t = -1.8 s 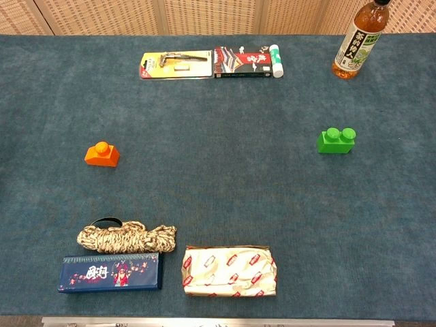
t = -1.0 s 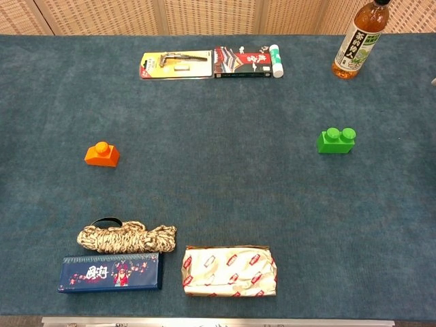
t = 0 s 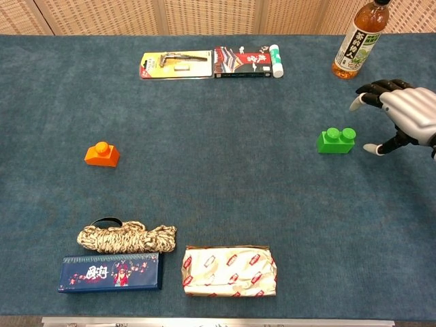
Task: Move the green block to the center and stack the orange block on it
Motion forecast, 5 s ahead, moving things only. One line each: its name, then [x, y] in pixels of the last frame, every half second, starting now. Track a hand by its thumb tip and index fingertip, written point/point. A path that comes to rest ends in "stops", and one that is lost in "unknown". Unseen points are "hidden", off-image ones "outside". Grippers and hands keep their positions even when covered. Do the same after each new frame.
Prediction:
green block: [336, 141] [335, 140] [335, 140] [335, 138] [335, 128] [313, 118] [262, 117] [211, 121] [200, 124] [200, 131] [198, 132]
right robot hand: [365, 146]/[351, 109] [353, 146]/[342, 116] [342, 146]/[334, 123] [338, 146]/[334, 126] [338, 138]/[334, 116] [317, 127]/[311, 104] [267, 125]/[258, 103] [217, 130]/[209, 109] [205, 131]/[198, 112] [205, 138]/[198, 119] [203, 139]/[196, 120]

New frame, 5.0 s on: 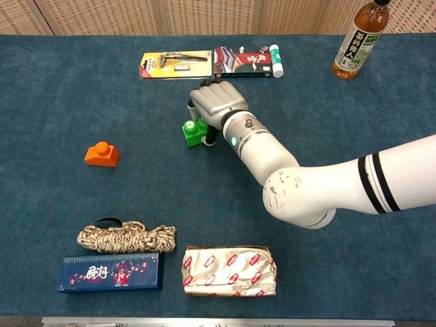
left robot hand: outside outside outside outside outside [19, 146]/[37, 108] [51, 151]/[68, 118] [75, 160]/[92, 123] [93, 165]/[109, 127] [97, 165]/[113, 127] [95, 161]/[110, 125]
right robot hand: [203, 139]/[196, 120] [201, 139]/[192, 119] [202, 135]/[190, 112] [244, 113]/[226, 84] [337, 100]/[313, 64] outside outside outside outside outside outside

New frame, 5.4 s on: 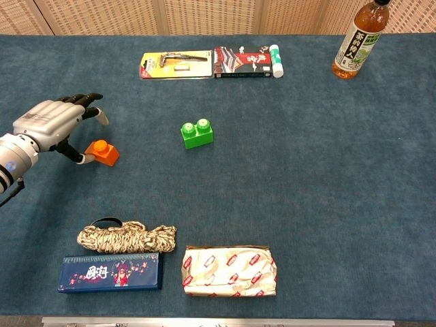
orange block: [102, 153] [102, 153] [102, 153] [103, 152] [108, 152] [123, 149] [141, 150] [151, 149] [160, 148] [166, 145] [170, 140]
left robot hand: [93, 157]/[106, 123] [99, 161]/[110, 135] [99, 161]/[108, 140] [101, 159]/[106, 141] [106, 159]/[112, 141] [122, 158]/[128, 139] [139, 159]/[146, 139] [149, 158]/[156, 138] [157, 156]/[163, 136] [163, 153]/[169, 133] [168, 148]/[173, 128]

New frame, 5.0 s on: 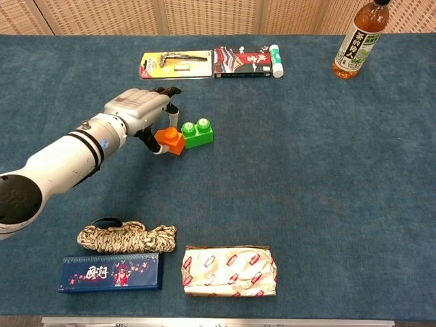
orange block: [170, 140] [168, 134] [167, 127] [166, 118] [169, 110] [189, 114] [194, 111] [194, 111] [195, 114] [194, 118] [194, 121]
left robot hand: [168, 148]/[173, 128] [167, 142]/[171, 122] [166, 134]/[169, 115] [165, 126]/[168, 105] [168, 119]/[172, 98] [186, 122]/[191, 100] [191, 119]/[197, 98] [193, 119]/[197, 98] [193, 122]/[198, 100] [193, 125]/[198, 104] [193, 128]/[199, 107]

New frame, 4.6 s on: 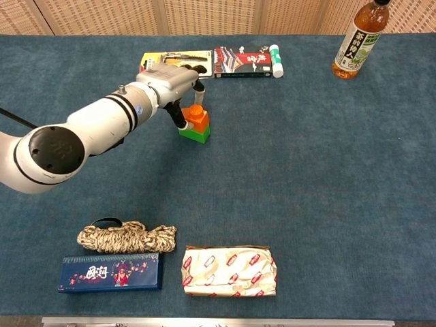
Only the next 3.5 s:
left robot hand: [193, 126]/[198, 105] [193, 129]/[199, 107] [182, 128]/[203, 87] [132, 124]/[160, 69] [55, 128]/[77, 66] outside outside outside

